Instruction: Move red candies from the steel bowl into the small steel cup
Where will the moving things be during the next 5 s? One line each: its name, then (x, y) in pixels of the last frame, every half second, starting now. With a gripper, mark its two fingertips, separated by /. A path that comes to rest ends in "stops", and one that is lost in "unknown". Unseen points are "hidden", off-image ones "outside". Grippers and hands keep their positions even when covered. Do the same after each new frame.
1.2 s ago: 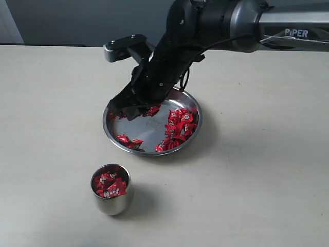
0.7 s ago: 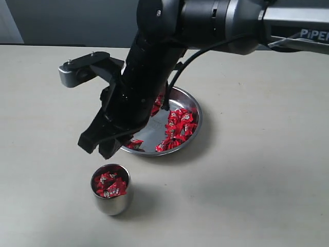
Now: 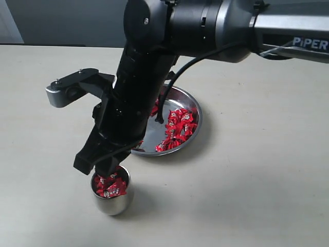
robot's right gripper: (95, 181)/(101, 174) (100, 192)/(106, 186) (100, 192)/(106, 186) (100, 192)/(106, 185) (97, 196)/(109, 182) (97, 196)/(109, 182) (95, 198)/(111, 180) (94, 198)/(112, 179) (84, 186)/(102, 166) (83, 148)/(99, 133) (105, 99)/(106, 99)

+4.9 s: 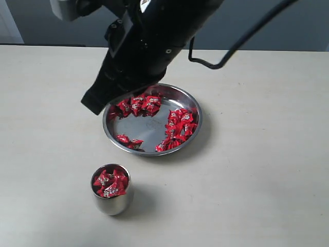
robot's right gripper: (103, 103)/(103, 103) (87, 70)/(87, 70) (204, 24)/(204, 24) (258, 107)/(258, 107) (316, 108)/(316, 108) outside outside outside stops

